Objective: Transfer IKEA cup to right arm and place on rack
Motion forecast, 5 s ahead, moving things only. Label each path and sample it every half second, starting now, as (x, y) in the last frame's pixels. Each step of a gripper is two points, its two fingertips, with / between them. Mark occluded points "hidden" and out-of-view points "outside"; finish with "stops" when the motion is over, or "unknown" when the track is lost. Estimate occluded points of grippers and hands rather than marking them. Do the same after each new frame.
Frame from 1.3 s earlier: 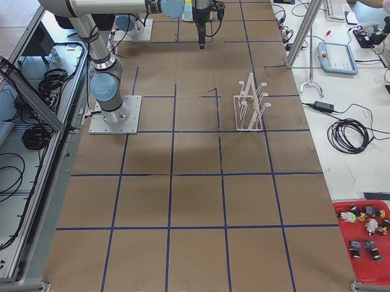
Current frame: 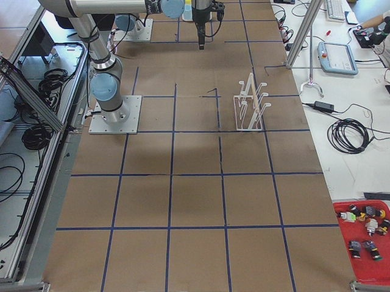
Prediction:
robot's left gripper: outside outside outside outside outside outside/(211, 1) (210, 3)/(210, 10) (207, 8)/(207, 14) (207, 9)/(207, 15) (207, 12)/(207, 14) (211, 6)/(211, 6)
robot's right gripper: (202, 37)/(202, 49) (201, 37)/(202, 49) (201, 37)/(201, 49) (201, 39)/(201, 51) (200, 39)/(200, 51) (200, 39)/(200, 51) (206, 42)/(206, 54) (214, 36)/(215, 50) (218, 24)/(221, 39) (218, 13)/(219, 32) (218, 8)/(215, 28)

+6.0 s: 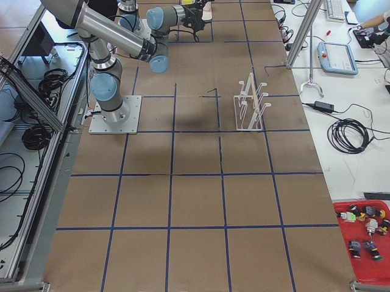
white cup: hidden hidden hidden hidden (232, 11) (228, 13) (225, 16) (226, 18) stops
robot's left gripper: outside outside outside (234, 3)/(234, 3) (227, 12)/(227, 12) (221, 15)/(220, 15) stops
robot's right gripper: (214, 2)/(211, 21) (216, 3)/(212, 21) (216, 5)/(211, 23) (217, 7)/(210, 23) (219, 11)/(210, 26) (222, 13)/(213, 27) (227, 14)/(217, 28) (231, 13)/(222, 27) (233, 12)/(224, 27) stops

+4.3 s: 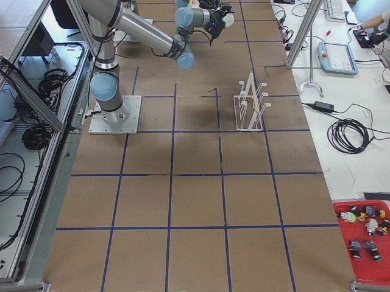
white cup: (227, 19) (227, 19) (227, 19) (228, 18) (236, 25) (247, 34) (257, 43) (267, 54) (269, 63) (271, 73) (269, 79)
robot's left gripper: (219, 16)/(219, 16) (220, 16)/(219, 16) (221, 15)/(219, 15) (226, 10)/(214, 12) outside/(220, 0) outside outside/(243, 2) outside/(223, 1) outside outside outside
robot's right gripper: (233, 13)/(225, 27) (233, 14)/(226, 25) (233, 14)/(226, 25) (234, 13)/(227, 24) (240, 15)/(234, 27) (253, 25)/(249, 38) (261, 37)/(261, 50) (271, 47)/(273, 58) (277, 60)/(279, 71) (277, 66)/(278, 77) (273, 71)/(274, 82)

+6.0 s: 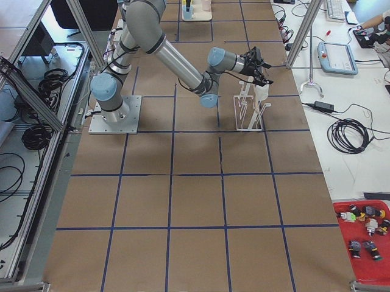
light blue cup: (187, 12) (187, 12) (187, 12) hidden hidden hidden hidden hidden hidden (239, 6) (234, 10)
robot's left gripper: (189, 4)/(189, 11) (188, 9)/(188, 16) (187, 9)/(187, 15) (188, 13)/(188, 14) (196, 5)/(196, 5) outside outside outside outside (233, 5)/(233, 5) (225, 12)/(225, 12)
robot's right gripper: (271, 68)/(272, 83) (273, 50)/(276, 65) (267, 24)/(269, 41) (257, 14)/(258, 34) (247, 5)/(244, 26) (240, 6)/(234, 25) (238, 9)/(231, 26) stops

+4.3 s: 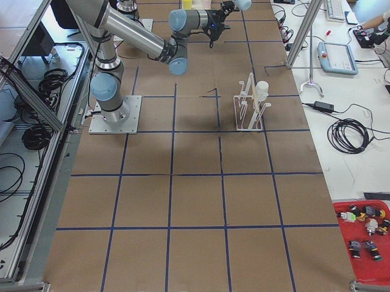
light blue cup: (243, 2) (235, 10) (232, 11) (230, 12) stops
robot's left gripper: (237, 0)/(237, 0) (228, 10)/(227, 10) (224, 13)/(224, 13) (224, 13)/(224, 13) (224, 13)/(223, 13) (224, 13)/(224, 13) (224, 13)/(224, 13) (224, 12)/(224, 13) (224, 12)/(223, 12) (225, 12)/(223, 12) (229, 7)/(217, 9)
robot's right gripper: (239, 11)/(230, 27) (239, 11)/(230, 27) (239, 12)/(231, 27) (237, 15)/(227, 30) (230, 14)/(219, 28) (230, 9)/(219, 23) (234, 8)/(223, 22) (235, 9)/(225, 22) (234, 10)/(226, 21) stops

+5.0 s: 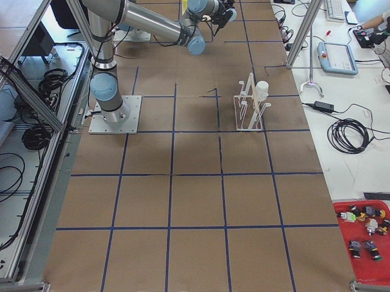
light blue cup: (229, 14) (241, 24) (252, 34) (264, 44) (269, 62) (275, 81) (277, 93) (276, 97) (272, 102) (268, 107) (265, 110)
robot's left gripper: (229, 7)/(217, 9) outside/(223, 0) outside outside outside outside stops
robot's right gripper: (234, 9)/(226, 19) (242, 12)/(234, 23) (255, 22)/(249, 35) (266, 38)/(262, 52) (273, 59)/(273, 72) (277, 76)/(281, 87) (277, 89)/(281, 99) (276, 91)/(280, 101) (271, 94)/(274, 104) (271, 89)/(276, 104) (277, 74)/(283, 88)

